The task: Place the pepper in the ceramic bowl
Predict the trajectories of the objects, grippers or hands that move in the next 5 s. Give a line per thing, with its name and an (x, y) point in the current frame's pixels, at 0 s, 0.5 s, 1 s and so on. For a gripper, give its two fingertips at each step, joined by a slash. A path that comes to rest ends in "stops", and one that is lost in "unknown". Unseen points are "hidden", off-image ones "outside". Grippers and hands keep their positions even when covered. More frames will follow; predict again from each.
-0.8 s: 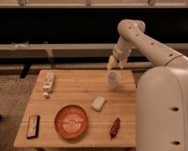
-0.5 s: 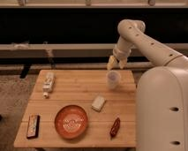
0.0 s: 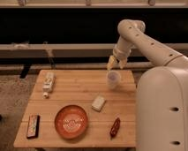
robot's right gripper: (107, 69)/(120, 67) (107, 69)/(120, 67) (107, 69)/(120, 67) (107, 69)/(120, 67) (108, 73)/(122, 70) (117, 92)/(131, 88) (122, 112)/(136, 108) (115, 125)/(130, 120) (114, 125)/(130, 120) (113, 127)/(129, 123) (110, 128)/(126, 125)

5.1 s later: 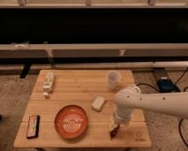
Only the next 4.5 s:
red chili pepper: (115, 128) (115, 128) (115, 128) (115, 128) (114, 126) (111, 124) (100, 123) (84, 121) (78, 120) (78, 121)
robot's right gripper: (109, 128)/(125, 126) (108, 129)/(123, 127) (107, 131)/(122, 129) (111, 131)/(117, 130) (114, 131)/(115, 130) (113, 129)/(114, 129) (105, 129)/(106, 129) (86, 130)/(93, 125) (66, 131)/(85, 118) (65, 130)/(84, 116)

